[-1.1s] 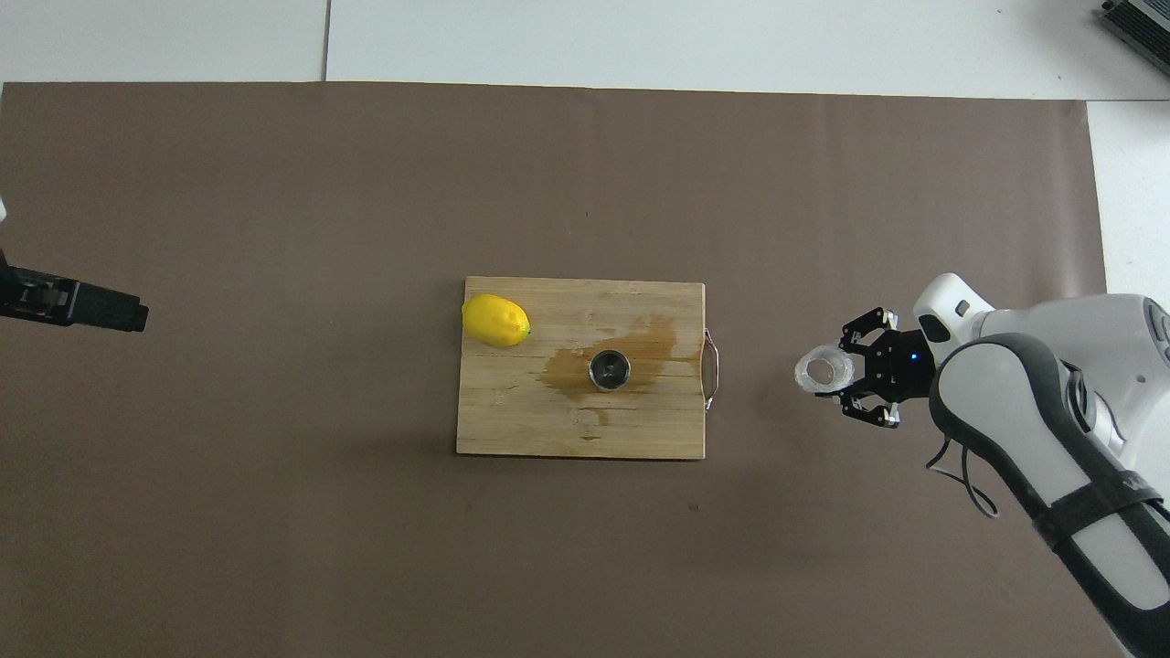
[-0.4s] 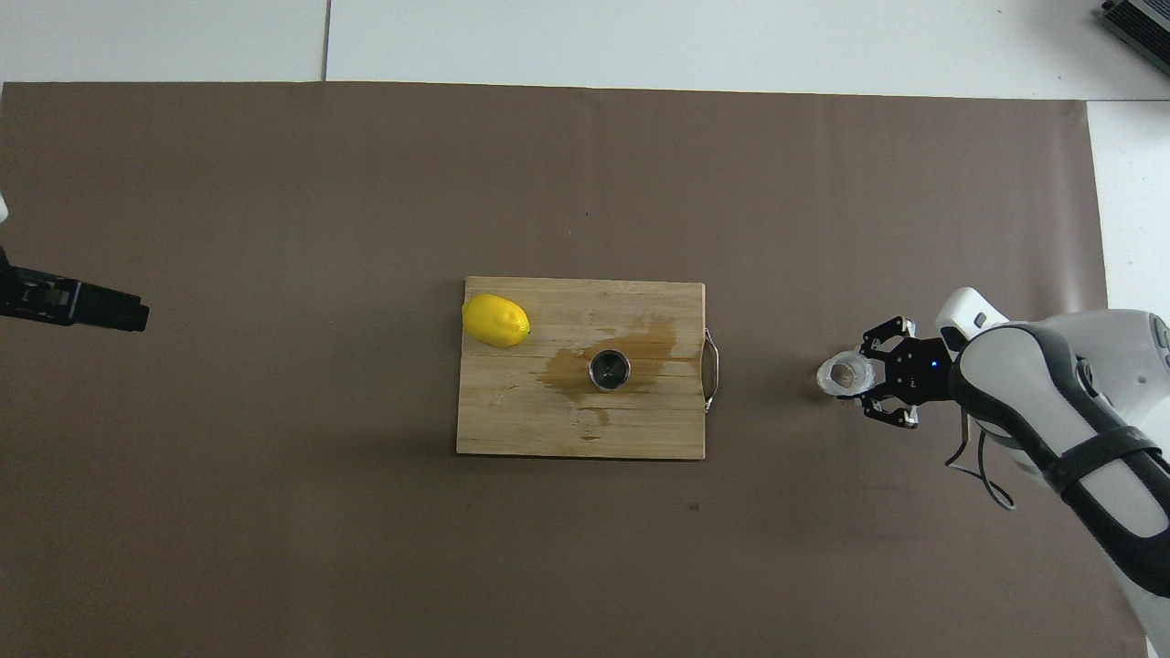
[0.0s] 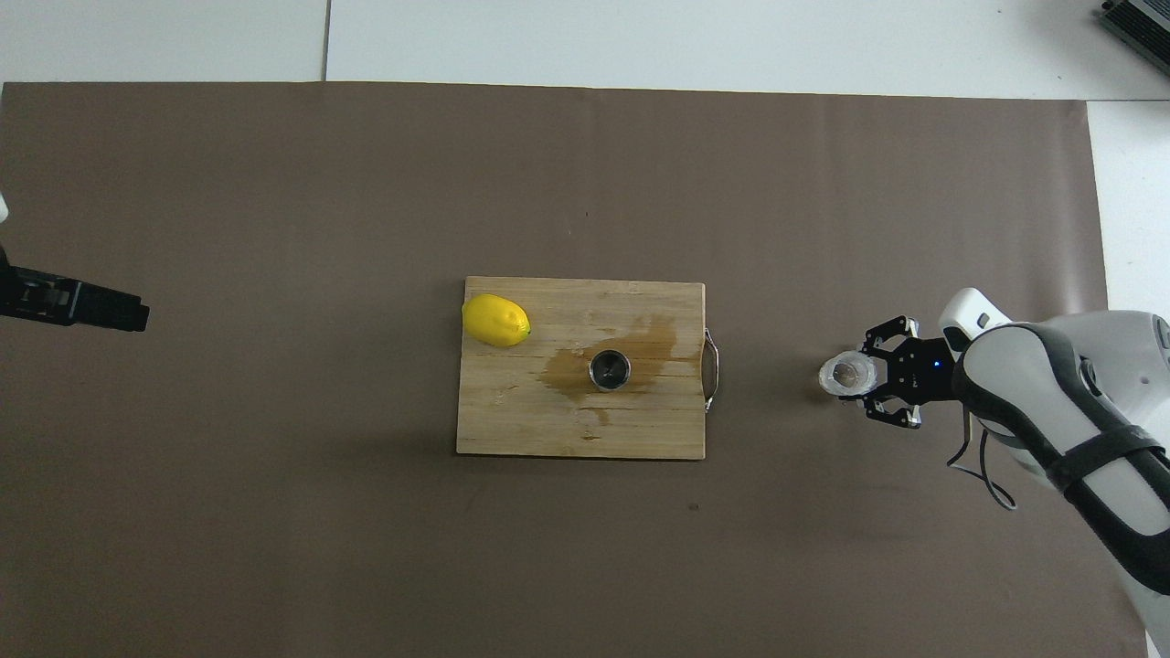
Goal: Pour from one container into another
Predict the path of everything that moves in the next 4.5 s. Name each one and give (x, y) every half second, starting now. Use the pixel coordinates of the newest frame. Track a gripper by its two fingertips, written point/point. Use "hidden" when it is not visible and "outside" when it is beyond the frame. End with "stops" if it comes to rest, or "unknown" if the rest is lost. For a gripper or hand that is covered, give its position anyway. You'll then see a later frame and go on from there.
robot's right gripper: (843, 359)/(844, 394) (867, 336)/(865, 399) (915, 320)/(906, 388) (960, 293)/(941, 364) (934, 285)/(895, 349) (943, 286)/(869, 321) (1033, 299)/(936, 307) (1103, 319)/(998, 311) (1101, 327)/(998, 318) (1105, 329)/(1000, 320)

